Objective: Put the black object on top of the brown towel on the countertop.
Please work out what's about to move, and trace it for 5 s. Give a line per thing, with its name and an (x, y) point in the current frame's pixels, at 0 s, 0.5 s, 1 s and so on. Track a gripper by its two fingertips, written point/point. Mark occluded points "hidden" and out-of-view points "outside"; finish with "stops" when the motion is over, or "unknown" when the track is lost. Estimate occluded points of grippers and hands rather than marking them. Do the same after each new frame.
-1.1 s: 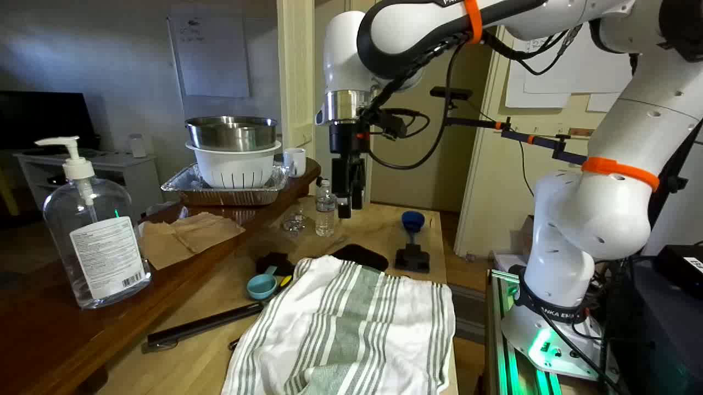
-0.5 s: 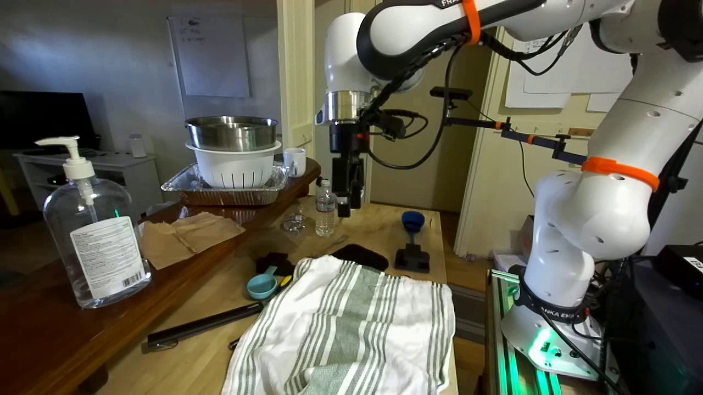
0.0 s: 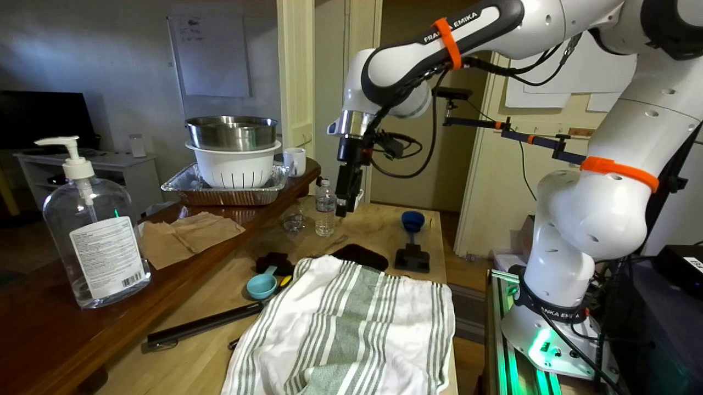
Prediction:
black pot holder: (356, 262) (356, 262) (356, 262) (356, 262) (356, 262) (356, 262) (356, 261) (355, 257) (354, 245) (358, 222) (352, 201)
gripper: (349, 212)/(342, 217) (361, 225)/(355, 230) (368, 230)/(361, 235) (367, 230)/(358, 234) (367, 240)/(357, 245) (370, 249)/(360, 255) (365, 254)/(360, 258) (357, 258)/(356, 260) (356, 245)/(355, 246) (358, 216)/(357, 216) (355, 193)/(354, 192)

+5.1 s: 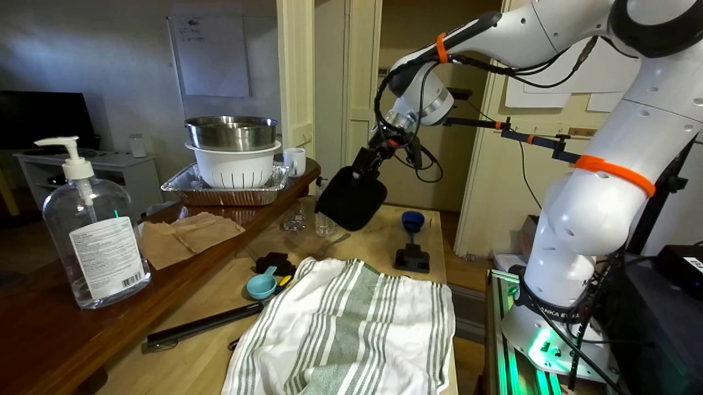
black pot holder: (351, 199) (308, 173) (260, 173) (209, 185) (185, 203) (184, 225) (188, 240) (198, 234) (195, 235) stops
gripper: (353, 191)/(352, 189) (315, 164)/(314, 161) (247, 160)/(246, 156) (203, 181)/(200, 176) (197, 197)/(194, 192) (197, 224)/(194, 221) (214, 241)/(196, 229) (231, 224)/(197, 209) (232, 213)/(200, 202) (230, 204)/(198, 194) (290, 215)/(266, 217)

